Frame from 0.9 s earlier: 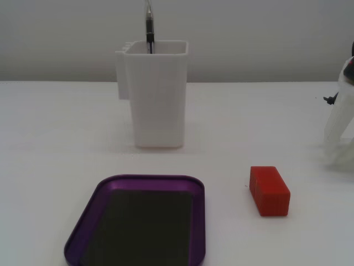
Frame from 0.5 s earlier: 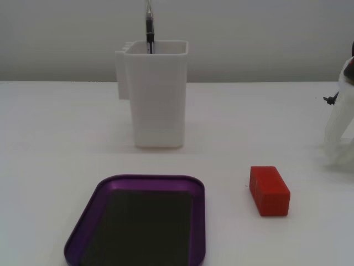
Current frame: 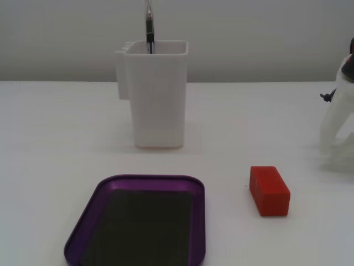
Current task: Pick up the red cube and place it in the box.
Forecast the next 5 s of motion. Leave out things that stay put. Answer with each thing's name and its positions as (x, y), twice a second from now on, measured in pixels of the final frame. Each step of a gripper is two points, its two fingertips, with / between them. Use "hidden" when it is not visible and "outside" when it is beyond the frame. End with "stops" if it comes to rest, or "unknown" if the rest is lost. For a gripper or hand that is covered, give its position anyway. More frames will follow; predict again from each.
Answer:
red block: (269, 191) (269, 191) (269, 191) (269, 191) (269, 191) (280, 190) (275, 135) (212, 147) (167, 186) (164, 190) (168, 194)
white gripper: (323, 154)/(331, 163) (295, 89)/(314, 109) (258, 90)/(315, 103) (247, 150)/(311, 157) (235, 186)/(298, 194) (255, 193)/(300, 197) (248, 142)/(297, 138) (185, 152)/(234, 156) (148, 188)/(187, 198) (147, 191)/(182, 200) (149, 194)/(187, 201)

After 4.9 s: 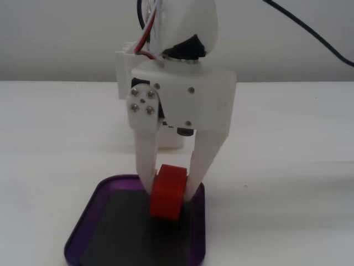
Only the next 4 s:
red block: (169, 192) (166, 201) stops
white gripper: (152, 194)/(187, 201) (138, 193)/(188, 200) outside outside outside (278, 92)/(312, 118) (289, 125)/(322, 150) (315, 146)/(329, 158) (322, 151)/(330, 159)

